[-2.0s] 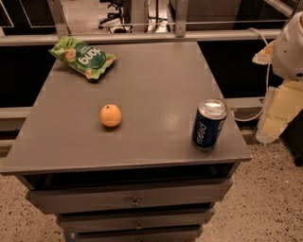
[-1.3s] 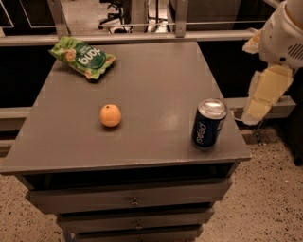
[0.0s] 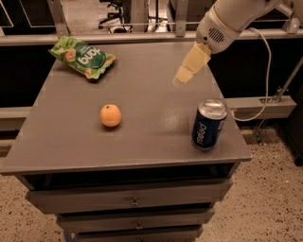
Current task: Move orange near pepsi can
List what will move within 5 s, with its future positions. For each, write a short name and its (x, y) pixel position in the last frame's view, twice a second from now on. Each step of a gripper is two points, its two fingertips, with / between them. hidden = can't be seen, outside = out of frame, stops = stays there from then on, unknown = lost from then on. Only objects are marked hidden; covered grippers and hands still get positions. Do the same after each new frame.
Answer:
orange: (110, 116) (110, 116) (110, 116) (110, 116) (110, 116) (110, 116) (110, 116) (110, 116) (111, 116) (114, 111) (125, 95)
robot gripper with yellow fingers: (177, 85)/(197, 42) (172, 86)/(192, 43) (158, 90)/(179, 49) (140, 101)/(162, 59) (125, 113)/(146, 70) (113, 121)/(135, 77) (101, 129)/(124, 85) (98, 131)/(117, 94) (101, 128)/(112, 108) (105, 122)/(116, 103) (117, 104)/(127, 87)

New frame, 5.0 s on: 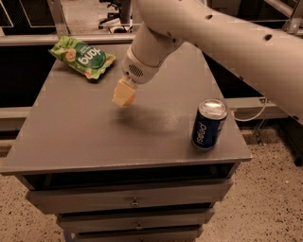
orange: (125, 95) (141, 90) (158, 93) (169, 101) (174, 110) (174, 115) (172, 121) (171, 125) (171, 127) (172, 128) (173, 129)
robot gripper with yellow fingers: (117, 104)/(127, 87) (135, 98)/(143, 81) (154, 102)/(160, 84) (164, 110)/(170, 92) (169, 119)/(174, 101) (167, 124)/(174, 106) (166, 131)/(172, 112) (165, 136)/(171, 116) (164, 138)/(171, 118) (160, 142)/(171, 108) (157, 147)/(170, 98)

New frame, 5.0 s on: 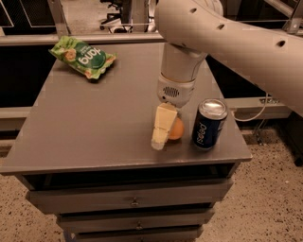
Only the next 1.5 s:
robot gripper with yellow fingers: (157, 147)/(170, 98) (155, 147)/(169, 98) (155, 128)/(169, 80) (155, 109)/(170, 62)

